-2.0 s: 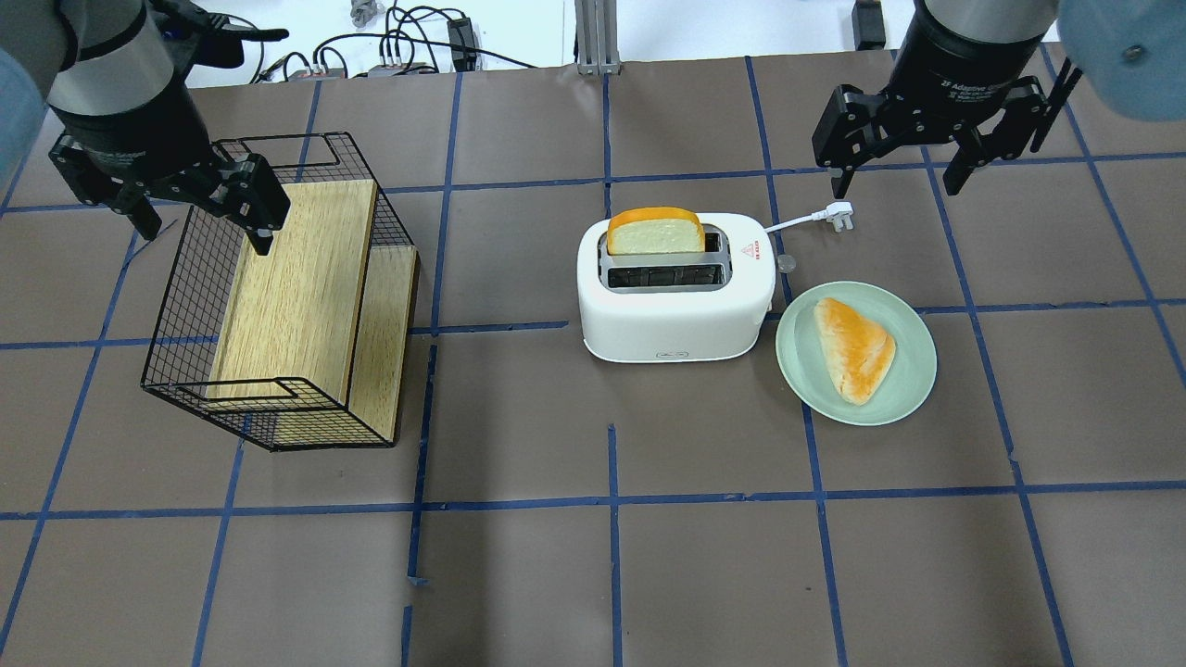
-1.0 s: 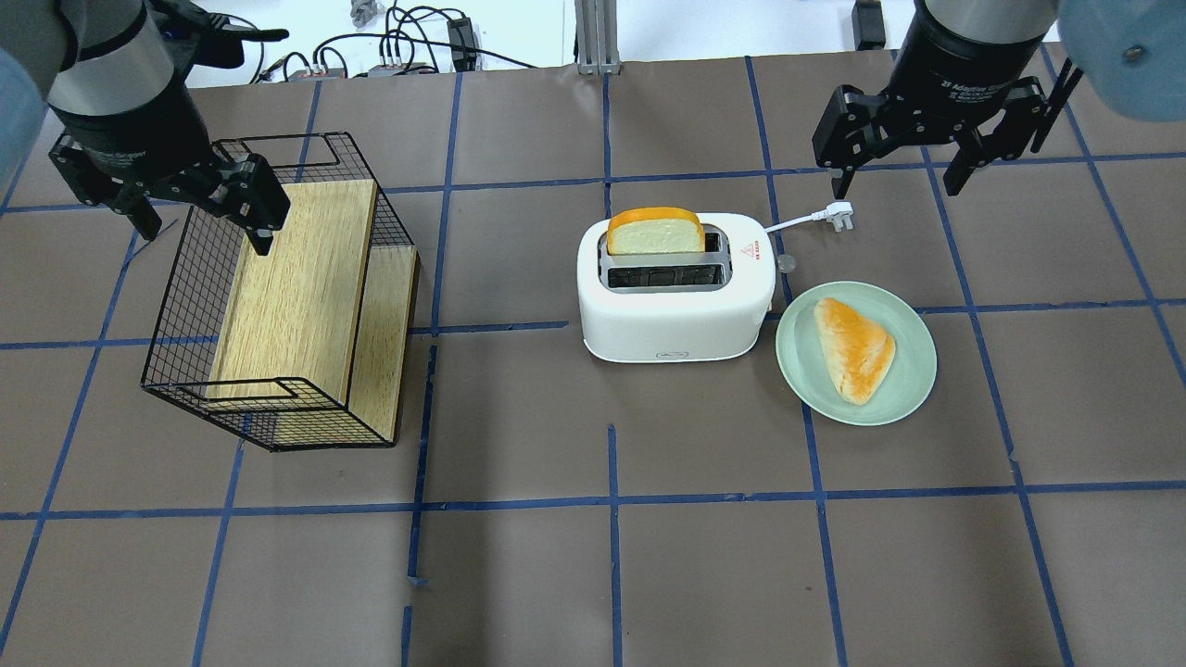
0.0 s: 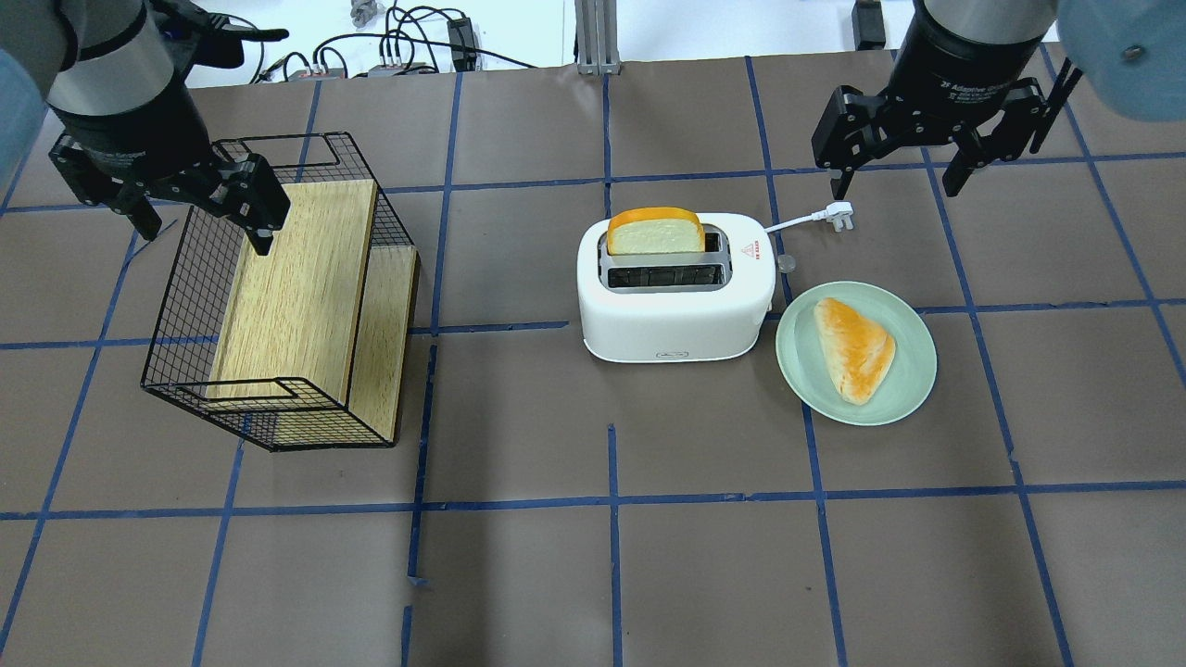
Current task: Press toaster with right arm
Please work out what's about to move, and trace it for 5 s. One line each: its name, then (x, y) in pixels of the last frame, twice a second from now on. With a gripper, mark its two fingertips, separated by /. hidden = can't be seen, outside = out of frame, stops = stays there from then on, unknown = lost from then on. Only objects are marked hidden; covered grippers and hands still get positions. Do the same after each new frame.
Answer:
right gripper: (839, 195)/(951, 193) (850, 180)/(921, 179) (862, 165)/(892, 165) (853, 152)/(862, 153) (826, 144)/(835, 147) (818, 178)/(826, 181) (809, 212)/(817, 215) (802, 232)/(808, 237) (794, 251)/(800, 256) (788, 266)/(794, 271) (785, 274)/(791, 280)

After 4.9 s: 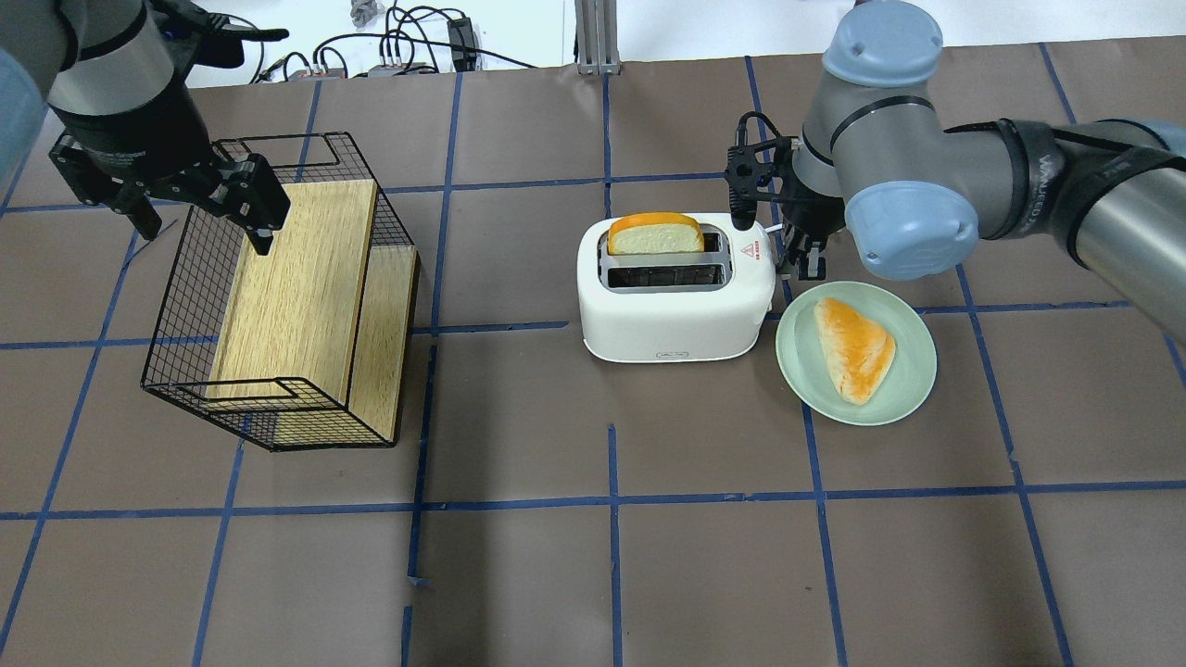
right gripper: (786, 272)/(791, 278) (784, 280)/(790, 285) (783, 287)/(788, 293) (782, 291)/(788, 296) (792, 247)/(800, 251) (802, 232)/(813, 236) (828, 220)/(843, 219) (856, 211)/(879, 208) (864, 219)/(896, 217) (840, 218)/(907, 217) (824, 207)/(917, 201)

